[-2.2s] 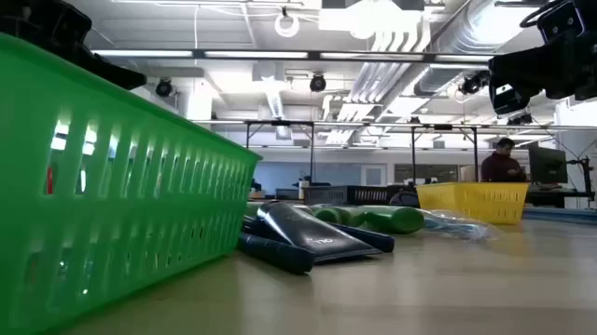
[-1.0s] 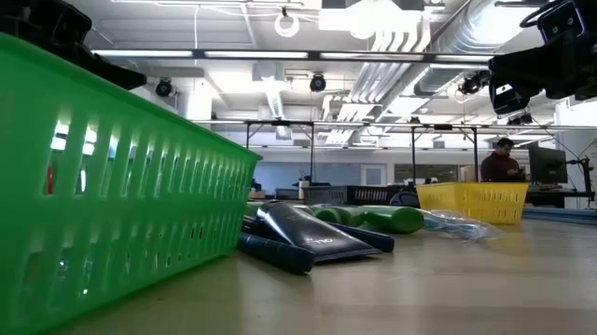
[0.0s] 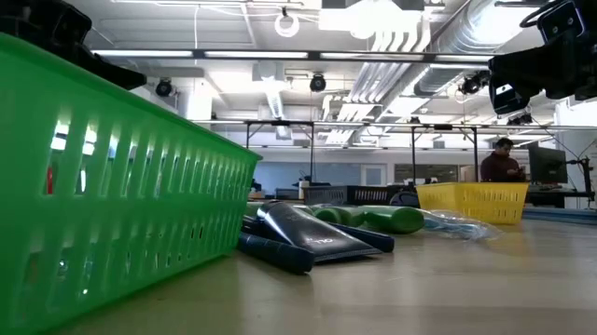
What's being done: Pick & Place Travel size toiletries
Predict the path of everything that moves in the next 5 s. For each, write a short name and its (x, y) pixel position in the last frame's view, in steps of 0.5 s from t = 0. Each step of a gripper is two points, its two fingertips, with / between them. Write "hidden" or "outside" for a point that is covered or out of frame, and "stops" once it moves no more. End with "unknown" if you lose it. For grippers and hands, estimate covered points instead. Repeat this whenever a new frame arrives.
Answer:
robot's right gripper: (491, 70)/(490, 70) (491, 70)/(490, 70) (491, 70)/(490, 70) (491, 69)/(490, 70) (491, 69)/(490, 70) (491, 69)/(490, 70) (489, 71)/(488, 72) (488, 71)/(487, 72) (486, 73)/(486, 74) (477, 68)/(477, 68) (458, 70)/(458, 70)

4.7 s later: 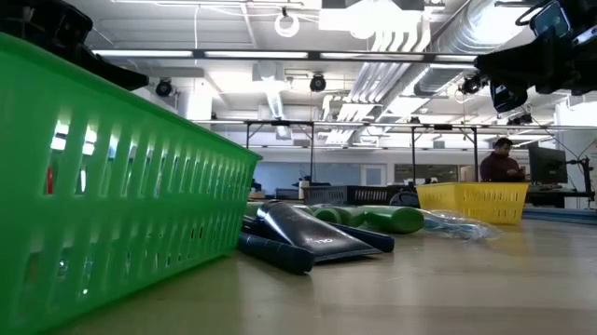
robot's right gripper: (474, 62)/(474, 62) (444, 70)/(444, 70) (416, 82)/(416, 82) (404, 104)/(404, 104) (405, 142)/(405, 142) (402, 174)/(402, 174) (392, 176)/(397, 172) (394, 185)/(400, 182) (401, 204)/(406, 200) (401, 224)/(405, 218) (402, 219)/(403, 218)

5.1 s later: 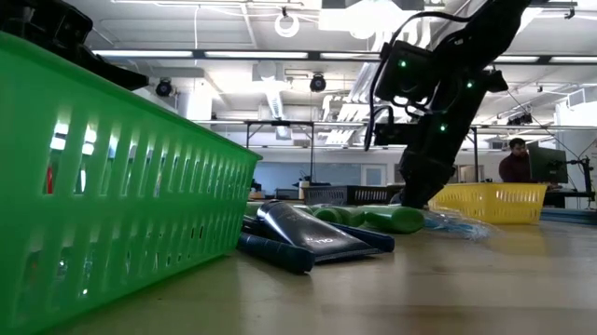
plastic-wrapped toothbrush: (412, 213) (400, 159) (414, 126) (459, 137) (491, 153) (504, 174) (509, 183) stops
robot's right gripper: (403, 217)/(403, 216) (393, 166)/(393, 166) (401, 102)/(401, 102) (462, 134)/(462, 134) (496, 155)/(496, 155) (501, 173)/(502, 172) (495, 171)/(501, 167) (439, 131)/(441, 132) (385, 90)/(386, 91) (357, 91)/(357, 92) (338, 108)/(338, 109)

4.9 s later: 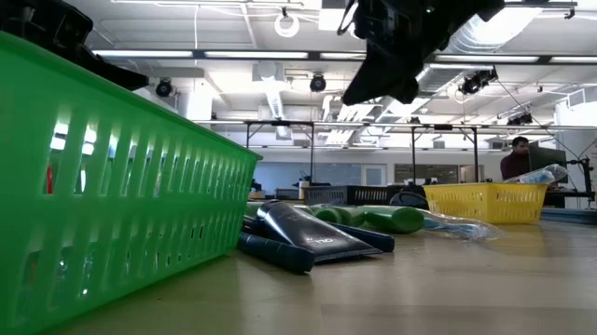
small green bottle: (388, 219) (388, 219) (388, 219) (388, 219) (388, 219) (388, 219) (388, 219) (394, 219) (393, 218) (393, 218) (382, 176)
wrapped light blue toothbrush: (446, 223) (446, 223) (446, 223) (446, 223) (446, 223) (446, 223) (446, 223) (465, 223) stops
robot's right gripper: (343, 104)/(343, 105) (336, 115)/(336, 115) (335, 115)/(335, 116) (357, 130)/(357, 130) (371, 175)/(371, 175) (378, 188)/(382, 191) (370, 194)/(385, 200) (378, 226)/(393, 226) (380, 226)/(391, 226) stops

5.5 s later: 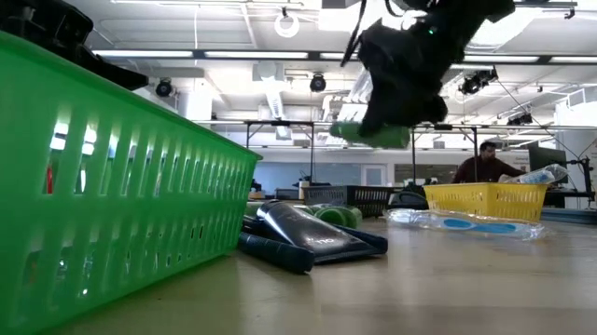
small green bottle: (370, 134) (358, 116) (344, 128) (340, 161) (347, 179) hidden hidden hidden hidden hidden hidden
robot's right gripper: (363, 133)/(372, 141) (343, 106)/(355, 112) (334, 126)/(345, 130) (331, 168)/(343, 170) (338, 184)/(350, 185) (336, 178)/(351, 179) (330, 111)/(335, 115) (332, 92)/(332, 92) (335, 97)/(335, 97) (329, 89)/(329, 89) (320, 58)/(320, 58)

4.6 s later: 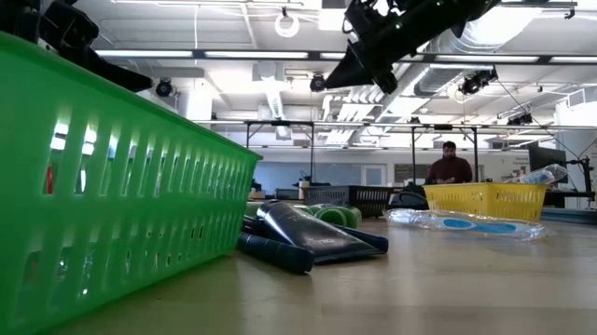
robot's left gripper: (149, 86)/(149, 86) (147, 85)/(147, 85) (147, 87)/(147, 87) (147, 85)/(147, 85) (148, 84)/(148, 83) (146, 85)/(146, 84) (147, 76)/(147, 76) (150, 62)/(150, 62) (151, 69)/(151, 69) (163, 90)/(163, 90) (171, 92)/(171, 92)
robot's right gripper: (326, 85)/(326, 85) (320, 53)/(320, 54) (349, 114)/(349, 114) (390, 87)/(390, 87) (415, 31)/(415, 31) (410, 17)/(410, 18) (411, 30)/(411, 30) (418, 43)/(418, 43) (417, 46)/(417, 46) (416, 40)/(416, 40) (416, 40)/(416, 40)

